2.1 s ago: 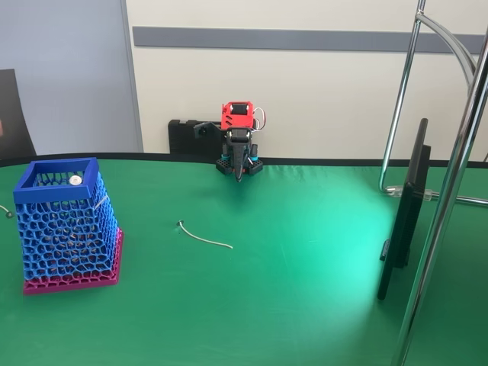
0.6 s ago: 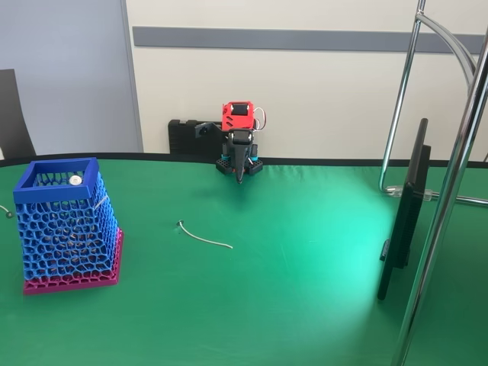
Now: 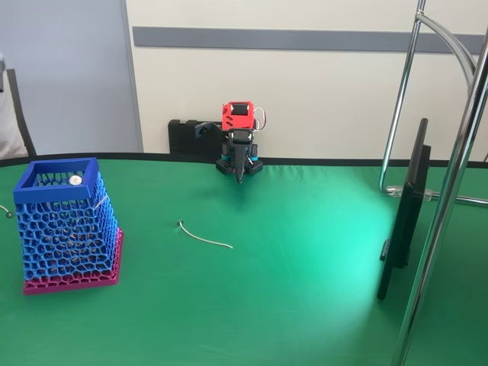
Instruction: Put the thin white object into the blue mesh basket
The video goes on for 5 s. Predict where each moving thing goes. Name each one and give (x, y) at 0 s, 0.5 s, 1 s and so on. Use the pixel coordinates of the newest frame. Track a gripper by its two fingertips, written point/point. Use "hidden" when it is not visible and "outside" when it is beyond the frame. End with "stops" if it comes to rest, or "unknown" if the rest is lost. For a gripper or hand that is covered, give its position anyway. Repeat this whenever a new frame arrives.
gripper: (239, 185)/(239, 185) (231, 182)/(231, 182) (229, 170)/(229, 170) (216, 167)/(215, 167) (214, 178)/(207, 178) (205, 182)/(198, 183) (192, 198)/(185, 199) (180, 204)/(174, 206) (184, 214)/(178, 216) (186, 221)/(180, 223) (187, 224)/(182, 226)

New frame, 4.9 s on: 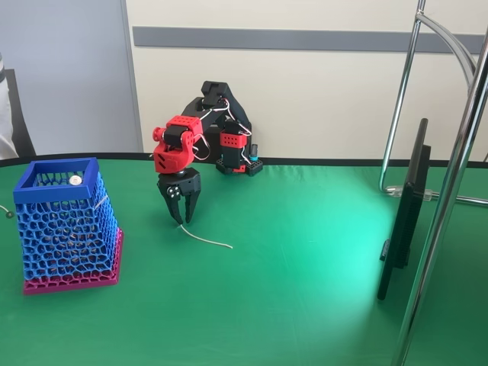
white candle wick: (203, 238) (203, 238) (202, 237) (202, 237) (205, 236) (208, 234) (208, 233) (208, 227) (204, 214) (190, 185) (154, 152)
gripper: (187, 224)/(182, 226) (186, 224)/(180, 226) (185, 224)/(179, 227) (185, 225)/(180, 227) (186, 224)/(182, 226) (186, 224)/(184, 225) (187, 224)/(184, 225) (186, 218)/(183, 218) (182, 208)/(179, 208) (165, 180)/(162, 179) (125, 144)/(122, 142)

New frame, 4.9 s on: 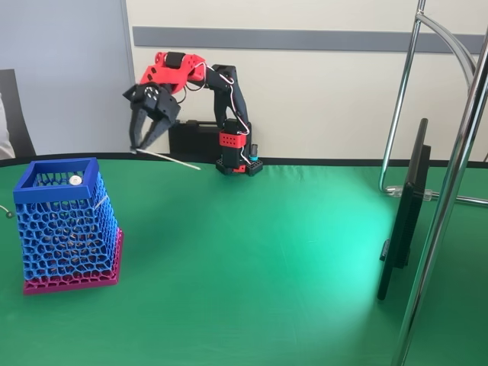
white candle wick: (165, 158) (110, 129) (72, 125) (79, 138) hidden hidden hidden hidden hidden hidden hidden
gripper: (135, 153)/(132, 151) (85, 114)/(83, 111) (57, 116)/(55, 113) (55, 131)/(53, 128) (54, 133)/(49, 124) (55, 133)/(48, 122) (101, 139)/(99, 137) (192, 127)/(192, 126) (237, 166)/(236, 165) (235, 185)/(235, 185) (234, 187)/(234, 186)

